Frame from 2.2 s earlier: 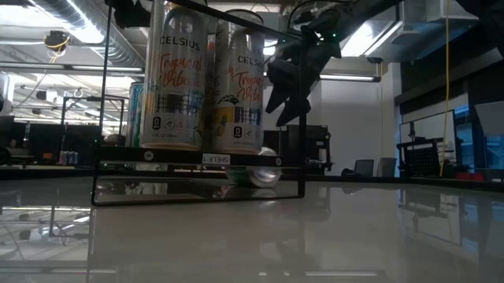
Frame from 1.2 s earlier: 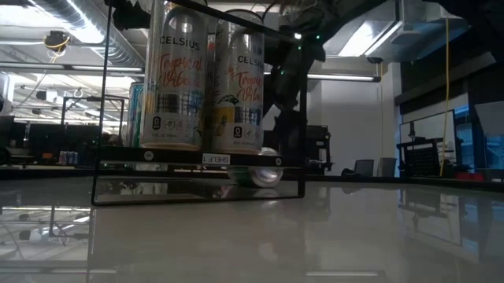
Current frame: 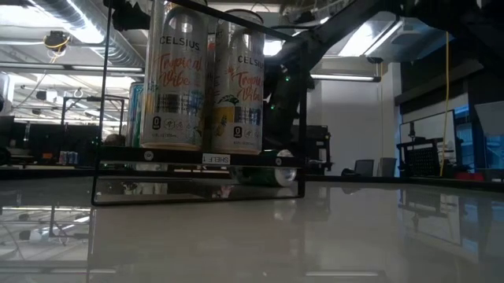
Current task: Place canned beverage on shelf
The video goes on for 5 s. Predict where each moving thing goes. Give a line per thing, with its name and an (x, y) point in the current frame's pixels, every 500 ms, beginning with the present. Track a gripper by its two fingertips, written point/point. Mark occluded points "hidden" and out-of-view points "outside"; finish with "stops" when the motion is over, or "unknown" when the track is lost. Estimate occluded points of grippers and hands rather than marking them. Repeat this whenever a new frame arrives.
green soda can: (265, 167) (265, 167) (269, 142) (268, 133) (267, 124) (265, 115) (270, 127) (274, 140) (278, 150) stops
robot's right gripper: (247, 177)/(270, 185) (252, 180)/(269, 185) (266, 154)/(280, 159) (232, 120)/(246, 128) (232, 124)/(244, 138) (253, 106)/(260, 120) (262, 125)/(269, 133) (261, 148)/(268, 152) (261, 152)/(268, 154) (261, 154)/(269, 156) (261, 157)/(269, 160)

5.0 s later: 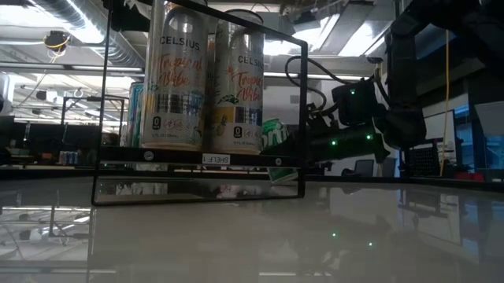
green soda can: (278, 151) (266, 162) (258, 168) (258, 168) (259, 168) (261, 168) (261, 166) (257, 154) (253, 142) (263, 137) (282, 135)
robot's right gripper: (261, 157)/(269, 160) (261, 160)/(271, 163) (260, 158)/(270, 161) (259, 145)/(270, 153) (243, 145)/(253, 150) (242, 169)/(252, 171) (244, 171)/(252, 173) (245, 167)/(252, 170) (232, 147)/(240, 153) (248, 121)/(256, 131) (278, 123)/(287, 131)

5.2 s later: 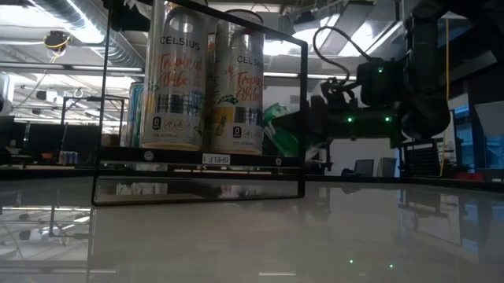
green soda can: (289, 134) (275, 145) (254, 144) (243, 148) (241, 149) (241, 149) (238, 143) (237, 137) (237, 133) (237, 133) hidden
robot's left gripper: (163, 32)/(170, 11) (163, 31)/(170, 11) (163, 32)/(170, 11) (163, 32)/(170, 11) (163, 32)/(170, 11) (163, 31)/(170, 11) (168, 30)/(176, 7) (206, 35)/(217, 10) (219, 61)/(230, 38) (227, 83)/(237, 63) (226, 86)/(235, 65)
robot's right gripper: (274, 122)/(281, 130) (263, 135)/(268, 142) (245, 116)/(247, 125) (233, 127)/(233, 136) (233, 128)/(232, 137) (233, 127)/(232, 138) (231, 120)/(230, 132) (237, 106)/(234, 119) (239, 97)/(234, 110) (240, 95)/(234, 110) (235, 77)/(226, 93)

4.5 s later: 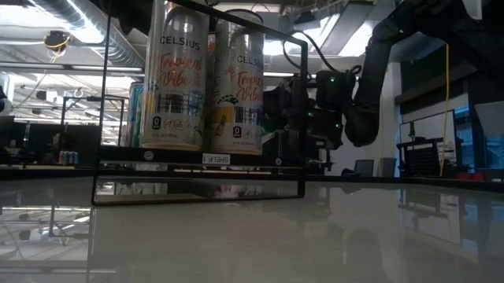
robot's left gripper: (227, 83)/(237, 63) (226, 86)/(235, 65) (223, 89)/(232, 68) (223, 90)/(232, 69) (224, 88)/(230, 70) (224, 88)/(230, 72) (225, 88)/(229, 71) (220, 93)/(225, 77) (218, 95)/(223, 81) (213, 85)/(217, 71) (197, 91)/(201, 79)
robot's right gripper: (240, 95)/(234, 110) (235, 77)/(226, 93) (236, 75)/(226, 92) (234, 64)/(221, 83) (233, 65)/(220, 84) (230, 69)/(219, 89) (230, 70)/(216, 94) (230, 76)/(216, 99) (241, 82)/(226, 104) (245, 87)/(230, 109) (239, 99)/(228, 122)

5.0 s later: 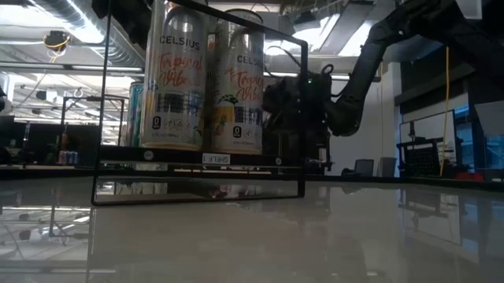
robot's left gripper: (197, 91)/(201, 79) (188, 98)/(193, 87) (187, 99)/(192, 88) (187, 99)/(192, 88) (187, 99)/(192, 88) (187, 99)/(192, 88) (187, 100)/(192, 88) (187, 100)/(192, 88) (187, 99)/(193, 86) (188, 99)/(194, 85) (196, 74)/(202, 54)
robot's right gripper: (239, 99)/(228, 122) (227, 100)/(217, 123) (219, 109)/(214, 130) (216, 117)/(215, 137) stops

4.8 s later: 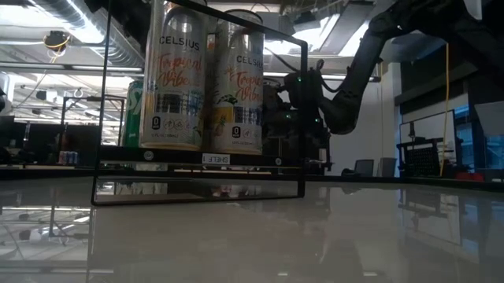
robot's left gripper: (191, 88)/(197, 71) (202, 58)/(205, 33) (198, 34)/outside (97, 20)/outside outside outside outside outside outside outside outside
robot's right gripper: (217, 114)/(215, 133) (218, 106)/(215, 126) (223, 86)/(220, 108) (231, 68)/(229, 95) (223, 40)/(220, 71) (211, 24)/(209, 60) (207, 19)/(206, 57) (207, 19)/(206, 57) (207, 19)/(206, 57) (207, 18)/(206, 56) (208, 14)/(206, 52)

